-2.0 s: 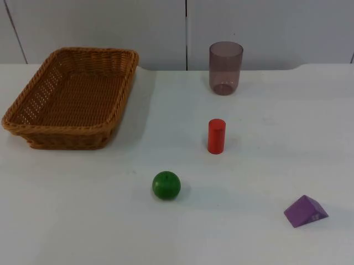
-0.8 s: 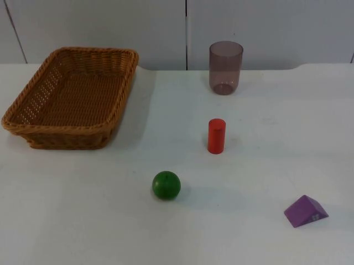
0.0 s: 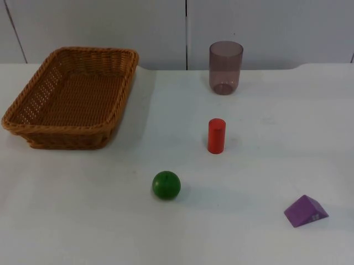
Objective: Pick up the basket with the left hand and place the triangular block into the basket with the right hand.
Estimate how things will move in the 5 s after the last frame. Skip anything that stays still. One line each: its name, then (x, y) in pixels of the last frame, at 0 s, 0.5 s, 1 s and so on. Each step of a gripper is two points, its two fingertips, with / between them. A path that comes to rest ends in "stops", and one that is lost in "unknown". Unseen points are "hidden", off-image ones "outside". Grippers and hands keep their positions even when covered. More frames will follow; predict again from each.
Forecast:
brown wicker basket: (73, 98) (73, 98) (73, 98) (73, 98) (75, 93) (54, 115) (50, 125) (54, 127) (54, 126) (53, 124) (51, 122)
robot's left gripper: outside outside/(11, 89) (1, 90)/(42, 95) (21, 104)/(57, 108) (35, 98)/(41, 98) outside outside outside outside outside outside
robot's right gripper: outside outside outside outside outside outside outside outside outside (327, 143)/outside (331, 200)/(345, 155)

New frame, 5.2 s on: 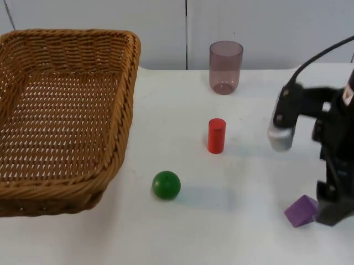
purple triangular block: (305, 211) (305, 211) (304, 210) (306, 209) (334, 169) (353, 125) (305, 78) (178, 40) (95, 55) (87, 81) (82, 94)
robot's right gripper: (328, 215)/(329, 168) (320, 226)/(307, 185) (322, 228)/(301, 189) (315, 219)/(306, 202) (353, 174)/(351, 156) outside (328, 75)/(342, 65) (153, 25)/(169, 16) (70, 72)/(87, 64) (55, 75)/(94, 55) outside

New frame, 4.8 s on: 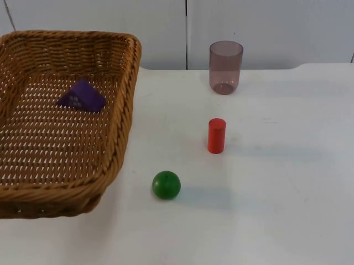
brown wicker basket: (50, 123) (50, 114) (50, 106) (63, 97) (76, 99) (77, 110) stops
purple triangular block: (82, 97) (81, 90) (81, 84) (93, 81) (105, 87) (106, 98) stops
robot's left gripper: outside outside outside outside/(6, 94) (39, 115)/(44, 113) (15, 97)/(48, 89) outside outside outside outside outside

